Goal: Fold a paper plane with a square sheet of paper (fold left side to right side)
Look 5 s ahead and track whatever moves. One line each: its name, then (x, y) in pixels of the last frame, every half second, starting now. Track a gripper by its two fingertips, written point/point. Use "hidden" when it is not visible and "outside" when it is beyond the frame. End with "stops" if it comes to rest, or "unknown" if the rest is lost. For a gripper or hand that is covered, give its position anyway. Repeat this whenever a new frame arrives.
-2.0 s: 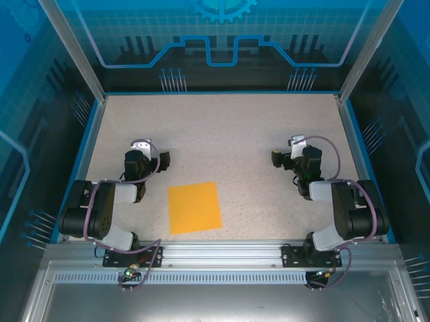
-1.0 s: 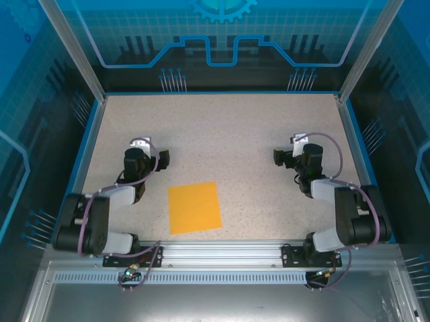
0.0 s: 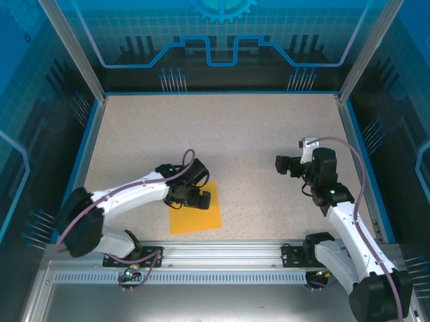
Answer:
orange square paper: (194, 207) (196, 207) (212, 191) (217, 185) (218, 184) (219, 183) (219, 183) (218, 181) (219, 172) (223, 160) (227, 157)
robot's left gripper: (179, 201)/(203, 204) (187, 204)/(210, 210) (203, 190)/(225, 197) (213, 176)/(234, 182) (200, 192)/(220, 191) (200, 198)/(217, 196) (200, 198)/(215, 197) (196, 191)/(211, 188) (188, 172)/(201, 166) (200, 154)/(206, 150) (211, 158)/(211, 158)
robot's right gripper: (280, 156)/(304, 155) (281, 158)/(304, 157) (280, 158)/(304, 157) (270, 164)/(292, 162) (232, 163)/(248, 160) (222, 175)/(238, 170) (219, 180)/(234, 175) (225, 181)/(230, 180) (229, 165)/(232, 165) (237, 153)/(238, 152) (238, 152)/(245, 152)

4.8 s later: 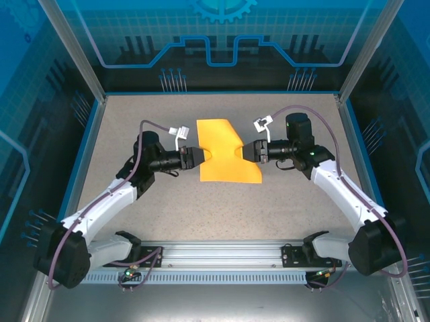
orange square paper: (224, 153) (229, 162) (224, 174) (223, 175) (226, 175) (229, 174) stops
robot's left gripper: (209, 156)/(211, 155) (210, 166)/(210, 166) (207, 175)/(207, 175) (205, 176)/(210, 174) (217, 172)/(227, 168) (220, 175)/(230, 170) (222, 174)/(227, 171) (222, 174)/(227, 172) (215, 173)/(225, 169) (218, 179)/(229, 175) (220, 179)/(228, 176)
robot's right gripper: (236, 153)/(238, 152) (240, 155)/(255, 154) (237, 168)/(244, 170) (233, 175)/(239, 176) (232, 175)/(239, 176) (233, 175)/(240, 176) (230, 165)/(236, 168) (228, 166)/(231, 167) (234, 168)/(234, 168) (239, 170)/(239, 170) (242, 175)/(242, 175)

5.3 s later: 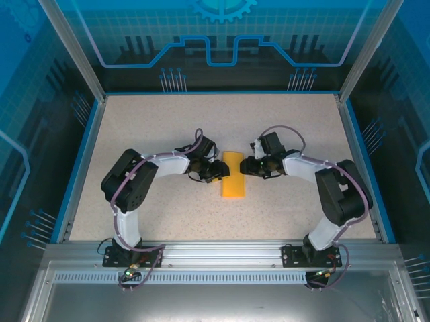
robot's left gripper: (220, 179)/(228, 177) (220, 180)/(229, 177) (220, 180)/(229, 177) (220, 180)/(230, 177) (220, 180)/(230, 178) (220, 180)/(230, 178) (220, 180)/(230, 178) (217, 177)/(229, 174) (231, 173)/(236, 172) (226, 182)/(230, 180) (220, 178)/(225, 176)
robot's right gripper: (241, 170)/(247, 171) (249, 167)/(260, 169) (249, 168)/(260, 169) (248, 170)/(258, 172) (248, 171)/(255, 172) (242, 177)/(244, 177) stops

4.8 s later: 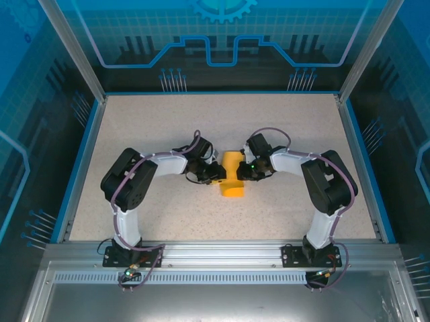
robot's left gripper: (220, 181)/(225, 179) (227, 177)/(231, 175) (227, 180)/(231, 178) (227, 180)/(231, 179) (225, 186)/(229, 185) (222, 200)/(227, 200) (222, 206)/(226, 205) (230, 184)/(234, 183) (227, 189)/(232, 188) (227, 189)/(231, 188) (228, 184)/(234, 183)
robot's right gripper: (239, 178)/(241, 178) (239, 178)/(241, 178) (238, 176)/(240, 176) (231, 163)/(233, 163) (232, 169)/(234, 169) (233, 170)/(235, 170) (233, 170)/(234, 170) (233, 169)/(234, 169) (230, 158)/(238, 158) (239, 181)/(240, 181) (240, 192)/(242, 192)

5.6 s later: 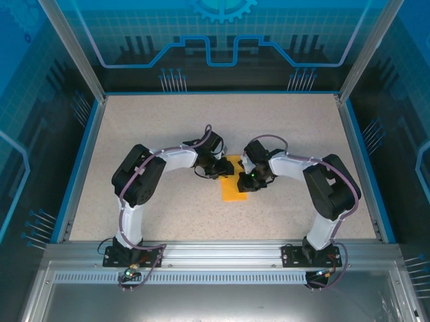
robot's left gripper: (227, 177)/(232, 175) (225, 168)/(231, 167) (224, 155)/(230, 153) (223, 155)/(228, 153) (229, 159)/(234, 157) (226, 155)/(231, 153) (216, 148)/(222, 146) (227, 166)/(233, 164) stops
robot's right gripper: (241, 191)/(242, 191) (241, 190)/(243, 190) (241, 189)/(243, 189) (241, 189)/(242, 189) (241, 189)/(243, 189) (242, 190)/(243, 189) (238, 179)/(247, 178) (241, 174)/(253, 175) (239, 176)/(250, 178) (239, 178)/(248, 180) (240, 179)/(250, 182)

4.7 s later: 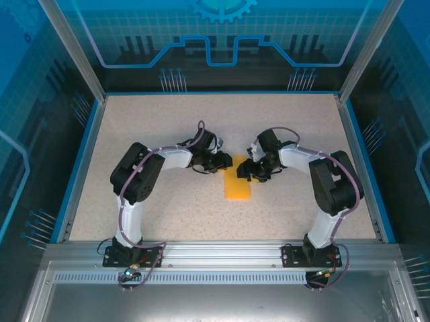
robot's left gripper: (226, 169)/(232, 167) (226, 169)/(232, 167) (224, 168)/(231, 165) (222, 180)/(234, 183) (232, 195)/(246, 204) (234, 190)/(251, 202) (237, 188)/(247, 196) (242, 191)/(243, 192) (240, 191)/(241, 191) (237, 188)/(237, 188) (231, 184)/(232, 184)
robot's right gripper: (238, 178)/(248, 180) (240, 179)/(250, 182) (236, 178)/(245, 181) (234, 166)/(241, 169) (233, 163)/(240, 166) (233, 162)/(240, 166) (233, 163)/(240, 166) (233, 164)/(240, 167) (237, 150)/(247, 154) (253, 168)/(256, 169) (246, 193)/(246, 193)

